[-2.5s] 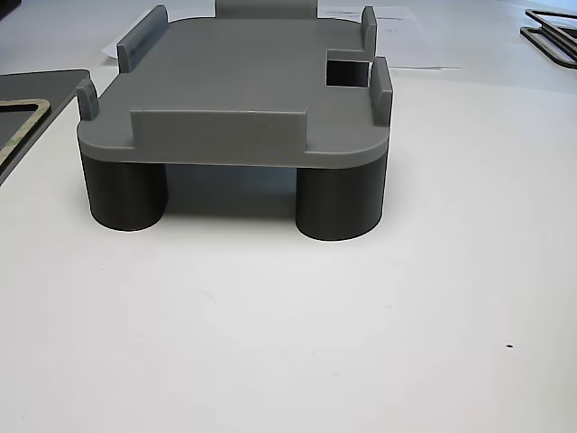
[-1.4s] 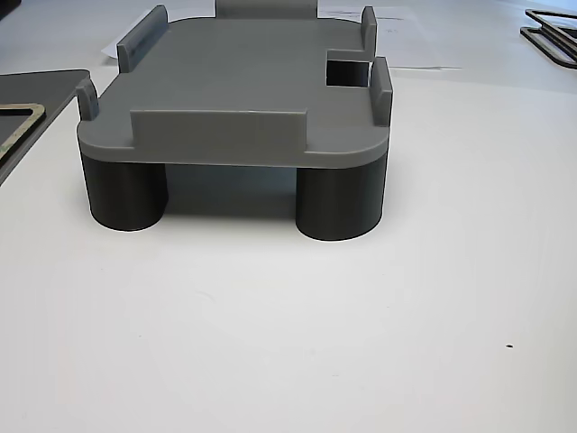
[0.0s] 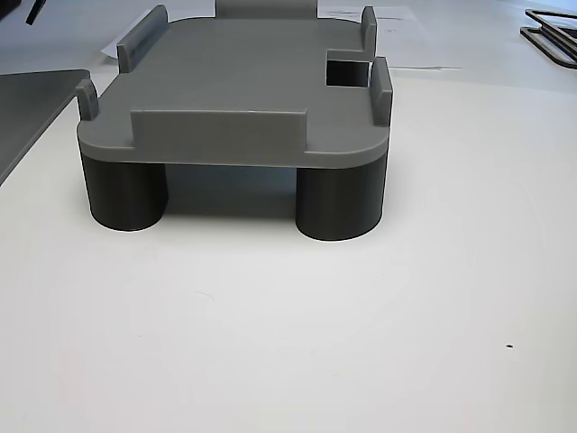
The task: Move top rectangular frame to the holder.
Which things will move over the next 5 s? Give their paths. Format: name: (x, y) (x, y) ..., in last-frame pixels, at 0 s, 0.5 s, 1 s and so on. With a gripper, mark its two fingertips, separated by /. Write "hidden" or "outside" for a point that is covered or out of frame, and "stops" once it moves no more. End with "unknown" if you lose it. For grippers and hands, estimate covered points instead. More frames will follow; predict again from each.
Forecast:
black rectangular frame with beige tape: hidden hidden hidden hidden hidden hidden hidden (252, 2) (249, 15) (246, 25) (243, 34)
black robot gripper: outside outside outside outside outside outside outside (114, 30)/(137, 23) (107, 50)/(130, 42) (103, 62)/(126, 54) (102, 68)/(125, 61)

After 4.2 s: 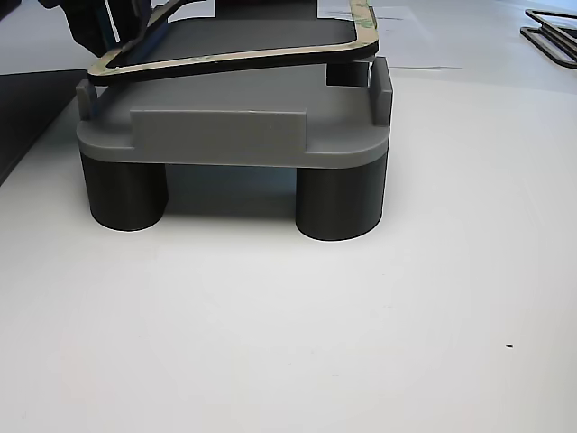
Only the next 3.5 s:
black rectangular frame with beige tape: (247, 20) (245, 29) (242, 38) (244, 40) (245, 54) (245, 69) stops
black robot gripper: (104, 58)/(127, 50) (102, 64)/(126, 57) (101, 71)/(125, 64) (102, 72)/(126, 65) (99, 54)/(148, 42) (96, 36)/(170, 18) outside outside

